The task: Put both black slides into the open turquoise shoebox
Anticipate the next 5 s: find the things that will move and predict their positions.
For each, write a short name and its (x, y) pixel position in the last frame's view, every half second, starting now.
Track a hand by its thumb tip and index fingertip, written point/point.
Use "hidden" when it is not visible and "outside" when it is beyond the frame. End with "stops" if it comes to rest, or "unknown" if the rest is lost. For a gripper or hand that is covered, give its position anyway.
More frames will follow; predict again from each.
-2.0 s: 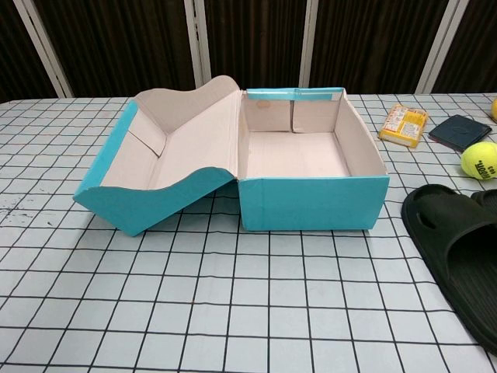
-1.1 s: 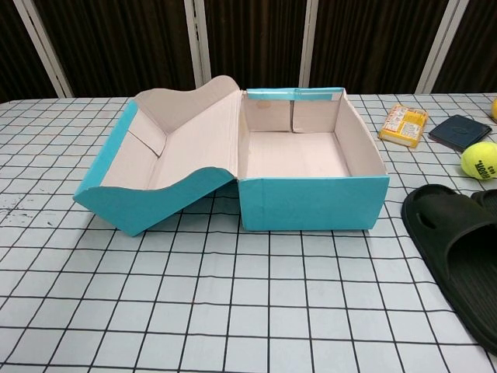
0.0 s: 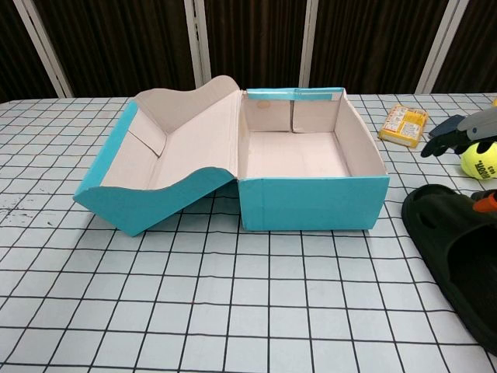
black slide sandal: (468, 256) (468, 256) (468, 256) (468, 257) (470, 259) (477, 244) (486, 176) (457, 101) (382, 50) (320, 51) (293, 64)
robot hand with orange thumb: (474, 207)/(422, 155) (495, 216)/(445, 160) (490, 225)/(439, 173) (476, 234)/(428, 190) (472, 235)/(432, 199) (483, 221)/(448, 186) (495, 155)/(478, 126) (465, 79)/(450, 52) (386, 28)/(361, 0) (328, 36)/(311, 4) (305, 47)/(296, 23)

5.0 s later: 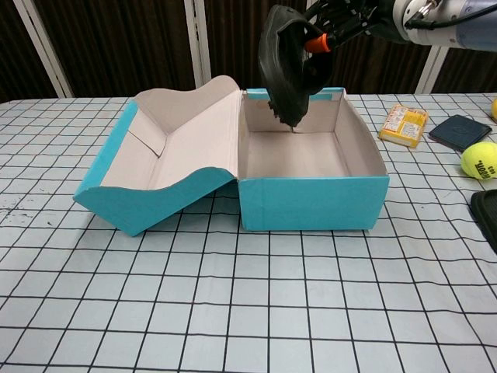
black slide sandal: (293, 64) (287, 89) (287, 107) (283, 118) (278, 120) (276, 122) (280, 130) (280, 144) (279, 146) (278, 152) (278, 154)
turquoise shoebox: (238, 157) (238, 157) (238, 157) (237, 157) (237, 159) (237, 159) (237, 162) (238, 162) (238, 162) (238, 167) (238, 170)
robot hand with orange thumb: (305, 47)/(296, 23) (299, 72)/(291, 49) (299, 91)/(293, 68) (294, 103)/(288, 79) (288, 105)/(282, 82) (286, 108)/(280, 85) (286, 124)/(280, 95) (286, 129)/(280, 99) (286, 135)/(279, 104) (285, 142)/(275, 110) (287, 150)/(273, 112)

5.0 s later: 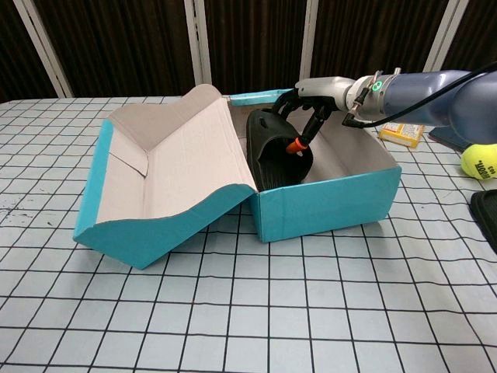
robot hand with orange thumb: (287, 150)/(273, 112) (305, 158)/(275, 109) (320, 144)/(284, 93) (380, 98)/(343, 38) (493, 61)/(462, 0) outside outside outside outside outside outside

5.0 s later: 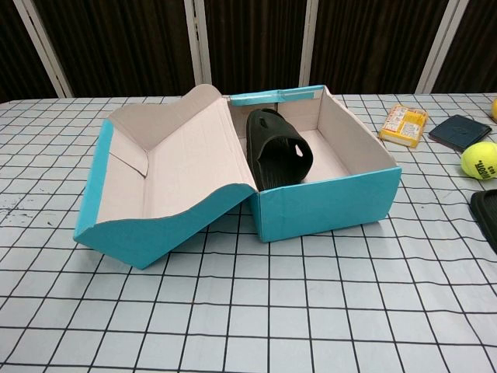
black slide sandal: (491, 219) (491, 219) (492, 218) (494, 211) hidden hidden (401, 53) (350, 65) (304, 84) (303, 107) (312, 118)
robot hand with orange thumb: outside outside outside outside outside outside (436, 69)/(415, 6) (379, 75)/(356, 16) (324, 92)/(304, 39) (321, 114)/(303, 66) (330, 125)/(311, 79)

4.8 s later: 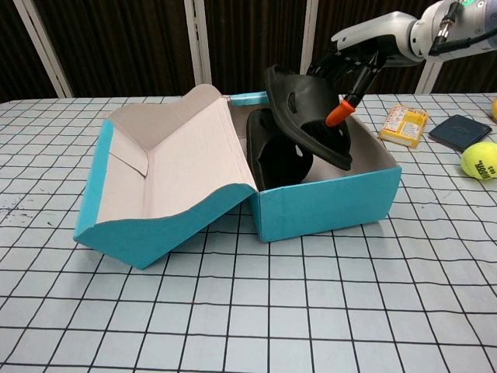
black slide sandal: (310, 116) (315, 121) (318, 127) (324, 136) (330, 141) (325, 140) (327, 144) (328, 147) stops
robot hand with orange thumb: (328, 123)/(308, 76) (334, 129)/(315, 83) (339, 139)/(320, 92) (350, 150)/(330, 108) (360, 159)/(338, 117) (356, 161)/(329, 116) (344, 130)/(321, 95) (321, 101)/(305, 76) (269, 91)/(266, 75) (270, 112)/(269, 105) (269, 124)/(266, 115)

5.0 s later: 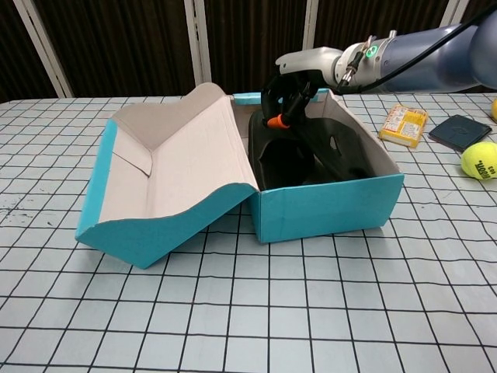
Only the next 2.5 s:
robot hand with orange thumb: (269, 124)/(266, 115) (275, 128)/(273, 119) (268, 82)/(256, 70) (394, 87)/(363, 61) outside outside

